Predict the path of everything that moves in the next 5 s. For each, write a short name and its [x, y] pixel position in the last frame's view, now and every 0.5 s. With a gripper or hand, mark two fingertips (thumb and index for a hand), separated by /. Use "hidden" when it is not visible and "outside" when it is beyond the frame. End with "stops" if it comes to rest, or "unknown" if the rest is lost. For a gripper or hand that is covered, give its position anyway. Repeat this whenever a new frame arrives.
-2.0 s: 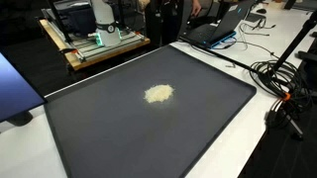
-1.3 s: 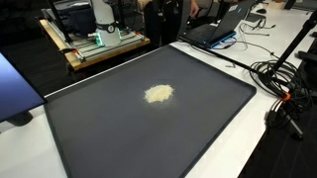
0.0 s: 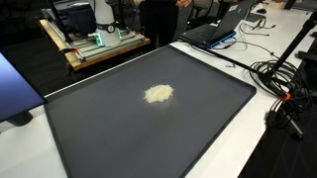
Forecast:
thin wooden stick: hidden hidden [177, 6] [175, 10] [164, 19] [161, 22] [161, 27] [165, 35] [173, 44] [181, 53] [182, 57]
human hand: [177, 3]/[178, 6] [176, 3]/[177, 7] [175, 6]/[177, 10] [177, 18]/[179, 23] [184, 16]/[186, 20] [185, 14]/[187, 17] [179, 11]/[181, 14] [178, 9]/[178, 13] [179, 9]/[180, 12] stops
gripper: outside outside outside [173, 3]/[173, 1] [159, 12]/[161, 11] [158, 13]/[160, 12] [157, 16]/[159, 15] [167, 22]/[169, 23] [180, 30]/[181, 31] [188, 41]/[189, 42] [189, 48]/[190, 49]

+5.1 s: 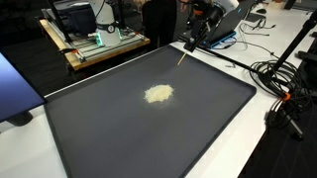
thin wooden stick: [182, 58] [182, 63] [181, 74] [183, 76] [184, 86] [182, 90] [176, 87] [170, 86] [167, 87] [163, 91] [162, 95]
gripper: [189, 47]/[190, 49] [188, 55]/[189, 56] [187, 65]/[188, 66] [190, 67]/[190, 69] [190, 77]/[191, 78] [187, 82]/[189, 82] [179, 79]/[180, 78] [168, 80]/[170, 79] [168, 80]/[170, 79] [161, 86]/[163, 84] [155, 91]/[157, 89]

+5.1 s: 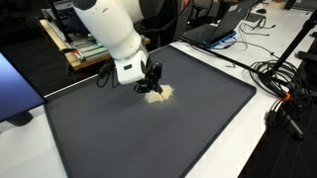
thin wooden stick: [161, 95] [163, 94] [156, 89] [144, 78] [146, 71] [149, 67] [153, 66] [160, 64] [161, 66] [165, 70] [168, 74]
gripper: [155, 91]/[157, 89] [154, 90]/[156, 88] [146, 86]/[148, 84] [134, 75]/[135, 73] [136, 66]/[138, 64] [142, 59]/[144, 57] [150, 57]/[152, 56] [161, 55]/[162, 55] [162, 57]/[164, 56] [164, 59]/[166, 59] [168, 66]/[170, 65]

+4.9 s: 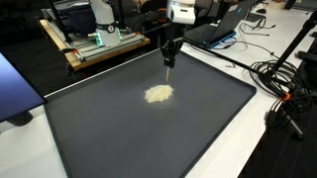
thin wooden stick: [167, 73] [168, 79] [169, 85] [169, 85] [169, 86] [169, 86] [168, 86] [170, 81] [174, 71] [177, 63] [181, 65]
gripper: [168, 65]/[169, 64] [170, 73]/[171, 72] [171, 78]/[172, 77] [171, 78]/[173, 78] [172, 79]/[173, 78] [171, 79]/[172, 78] [170, 79]/[171, 79] [170, 75]/[172, 74] [176, 61]/[177, 61] [183, 53]/[184, 54] [188, 56]/[188, 57]

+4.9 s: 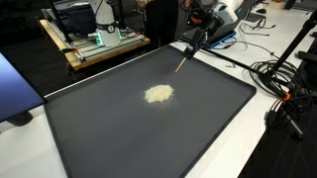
thin wooden stick: [181, 64] [183, 71] [182, 74] [182, 76] [182, 77] [183, 79] [181, 80] [178, 86] [173, 78] [168, 72] [159, 74]
gripper: [187, 55]/[188, 56] [190, 63]/[190, 64] [189, 67]/[189, 69] [189, 69]/[189, 70] [188, 71]/[188, 71] [188, 71]/[189, 70] [185, 74]/[186, 72] [178, 80]/[179, 79] [166, 75]/[168, 74] [161, 67]/[163, 65] [151, 69]/[153, 68]

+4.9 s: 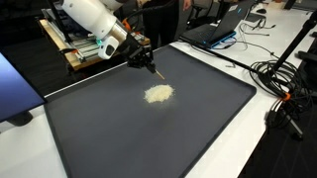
thin wooden stick: [159, 74] [157, 76] [156, 82] [155, 87] [155, 93] [153, 96] [149, 96] [150, 87] [151, 79] [152, 77] [150, 73]
gripper: [151, 69]/[153, 68] [150, 71]/[152, 70] [147, 78]/[148, 77] [147, 84]/[148, 83] [147, 88]/[148, 88] [145, 93]/[147, 92] [139, 91]/[141, 90] [134, 81]/[137, 79] [144, 70]/[147, 69] [147, 68]/[149, 67] [146, 62]/[149, 61]

